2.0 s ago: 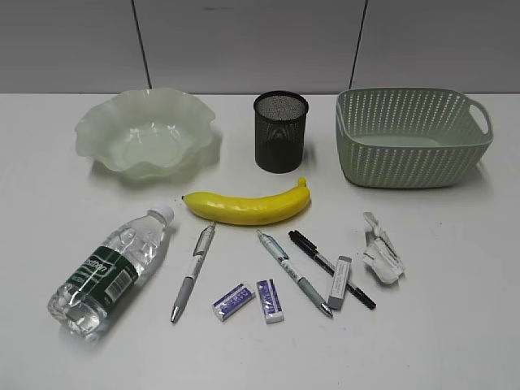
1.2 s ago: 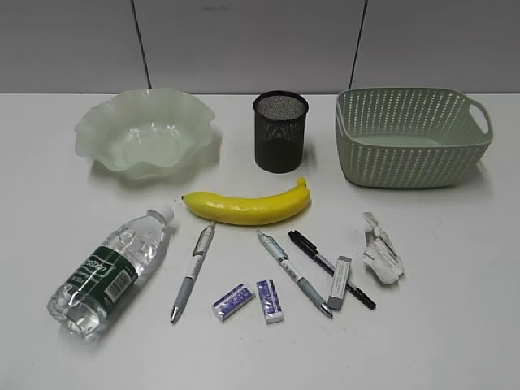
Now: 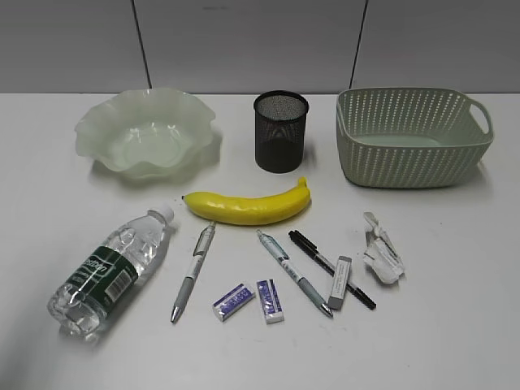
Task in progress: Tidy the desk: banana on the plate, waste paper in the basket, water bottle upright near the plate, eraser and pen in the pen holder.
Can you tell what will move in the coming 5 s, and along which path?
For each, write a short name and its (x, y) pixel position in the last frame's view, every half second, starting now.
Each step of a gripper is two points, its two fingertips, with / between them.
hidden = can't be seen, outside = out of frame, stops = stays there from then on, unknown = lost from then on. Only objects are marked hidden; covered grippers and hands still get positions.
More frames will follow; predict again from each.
yellow banana: (248, 207) (248, 207) (248, 207) (248, 207) (224, 162) (195, 105) (165, 49) (141, 100) (139, 124) stops
robot's left gripper: outside (145, 113)/(170, 124) (241, 174)/(251, 197) (242, 197)/(250, 221) (250, 195)/(256, 211) (278, 148)/(285, 166) (171, 46)/(186, 59) (135, 109)/(150, 116) (130, 102)/(155, 113) (52, 17)/(82, 23) outside

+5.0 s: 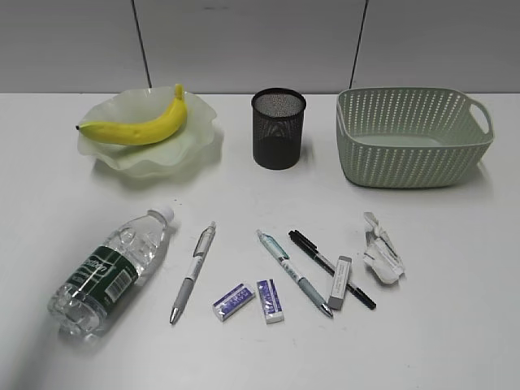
crumpled white paper: (383, 253) (383, 253) (383, 253) (383, 253) (383, 254) (384, 255) (379, 190) (398, 92) (420, 140) (427, 152) (427, 152)
robot's right gripper: outside outside outside outside (388, 225)/(423, 214) (372, 263)/(399, 255) (384, 199)/(392, 197) (406, 97)/(415, 94) (408, 117)/(445, 108) (510, 132)/outside outside

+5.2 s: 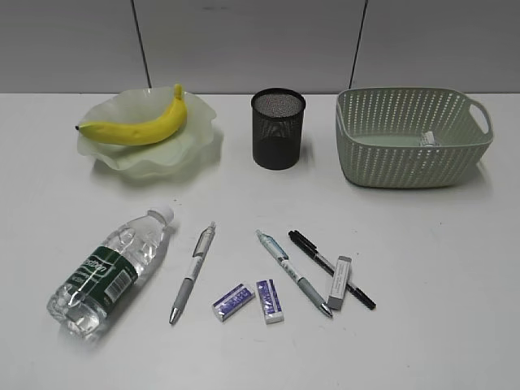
water bottle with green label: (110, 272) (110, 272) (110, 272) (110, 272) (111, 272) (119, 240) (125, 213) (127, 198) (132, 201) (109, 203) (110, 195)
robot's left gripper: outside outside (67, 203)/(108, 210) (114, 224)/(151, 238) (132, 238)/(158, 251) (127, 211)/(154, 223) (94, 178)/(124, 190) (107, 162)/(137, 173) (113, 170)/(142, 181) (91, 170)/(120, 182) (90, 164)/(119, 175)

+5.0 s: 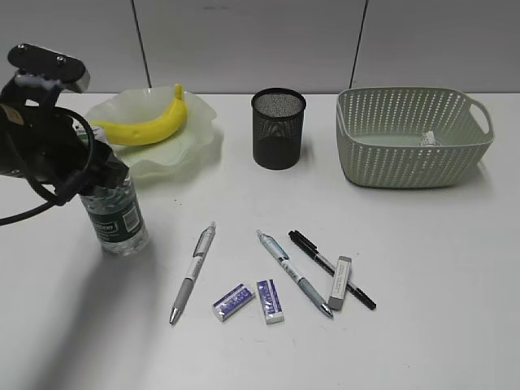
black marker pen: (331, 269) (331, 269) (331, 269) (331, 269) (331, 269) (331, 269) (331, 269) (331, 269) (331, 269) (334, 268) (325, 234)
robot's left gripper: (91, 164)/(120, 175) (82, 158)/(126, 174) outside/(45, 107) outside stops
robot's right gripper: outside outside outside outside outside outside (432, 196)/(464, 177) (329, 226)/(355, 213) (299, 240)/(323, 227) (308, 254)/(325, 244) (307, 235)/(312, 231)

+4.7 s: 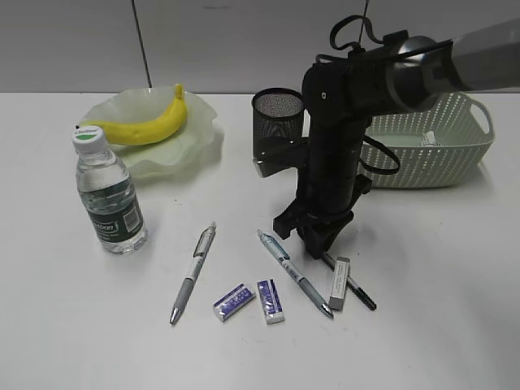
black marker pen: (336, 268) (317, 205) (289, 89) (279, 59) (279, 86) (279, 113) (283, 129) stops
grey and white eraser: (339, 284) (325, 282) stops
robot's left gripper: outside outside outside outside outside outside outside outside outside outside (61, 288)/(89, 294)
robot's right gripper: (313, 251)/(319, 247) (295, 185)/(301, 182) (273, 34)/(281, 31) (266, 11)/(273, 9) (269, 52)/(276, 51) (266, 69)/(292, 64) (316, 49)/(350, 40) (469, 185)/(510, 167) outside outside outside

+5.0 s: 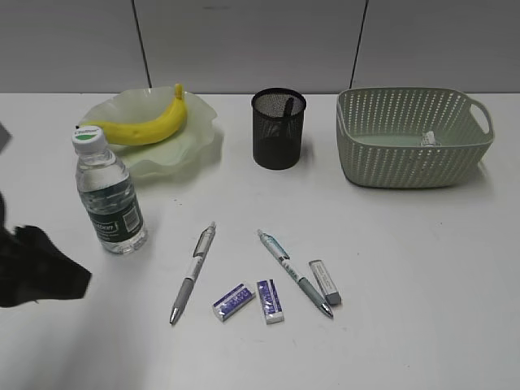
white pen with grey grip: (193, 272) (193, 272) (193, 272) (185, 269) (202, 222) (234, 151) (267, 80) (273, 94) (277, 110) stops
robot's left gripper: (49, 281)/(78, 286) (158, 277)/(187, 284) (193, 234)/(218, 243) (196, 243)/(217, 251) (210, 234)/(218, 237) (269, 59)/(279, 60) (280, 9)/(289, 10) (275, 50)/(283, 51) (263, 30)/(291, 32) outside outside

